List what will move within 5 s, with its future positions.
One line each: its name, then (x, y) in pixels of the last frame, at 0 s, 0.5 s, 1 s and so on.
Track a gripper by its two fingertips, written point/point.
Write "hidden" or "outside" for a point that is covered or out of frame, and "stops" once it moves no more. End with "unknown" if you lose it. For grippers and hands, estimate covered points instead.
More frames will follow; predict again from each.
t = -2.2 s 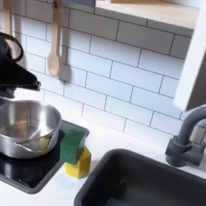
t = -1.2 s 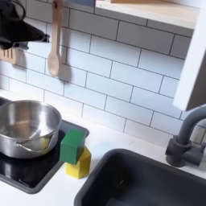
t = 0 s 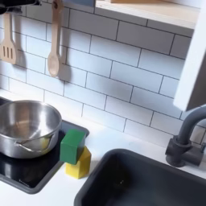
gripper: (17, 1)/(17, 1) outside outside outside outside outside outside outside (31, 7)/(31, 7) (36, 46)/(36, 46) (28, 87)/(28, 87)

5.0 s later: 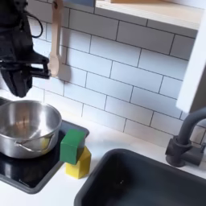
gripper: (28, 87)/(28, 87) (19, 107)/(19, 107) (16, 121)/(16, 122) (7, 117)/(20, 123) outside/(29, 127) outside/(28, 125) outside/(25, 126) (7, 110)/(33, 121) (13, 109)/(37, 119) (16, 112)/(38, 122) (18, 113)/(40, 122)

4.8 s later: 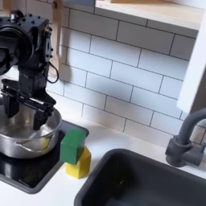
silver metal pot: (26, 129) (26, 129) (26, 129) (20, 127) (14, 126) (8, 124) (5, 122) stops
gripper: (18, 112)/(40, 122) (19, 113)/(41, 123) (19, 115)/(41, 124) (6, 113)/(29, 122) outside/(19, 121) outside/(9, 113) outside/(7, 110) outside/(15, 107) outside/(20, 99) outside/(21, 90) outside/(22, 88)

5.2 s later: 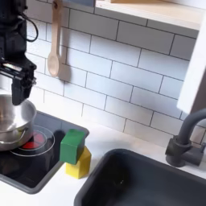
gripper: outside/(23, 95) outside/(25, 123) outside/(19, 150) outside/(13, 161) outside/(12, 161) outside/(12, 161) outside/(3, 168) outside outside outside outside

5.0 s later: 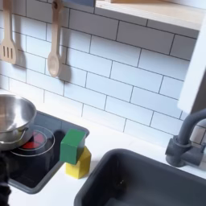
white microwave door: (197, 66) (197, 66) (197, 66) (197, 66) (197, 66) (197, 66) (197, 66) (197, 66) (194, 59) (188, 42) (171, 29)
gripper: outside outside outside outside outside outside outside outside outside outside (90, 199)/outside

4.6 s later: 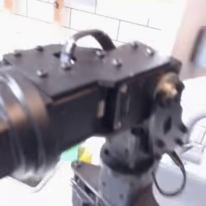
white microwave door: (187, 39) (168, 27) (155, 18) (154, 16) (154, 17) (155, 18) (155, 17) (154, 14) (153, 12) (152, 10) (152, 8)
gripper: outside (86, 192)/outside (75, 173)/(108, 191) (66, 158)/(97, 174) (79, 162)/(112, 180) (92, 173)/(126, 193) (93, 171)/(127, 191) (87, 155)/(119, 172) (79, 139)/(109, 152) (80, 126)/(108, 137) (85, 123)/(113, 133)

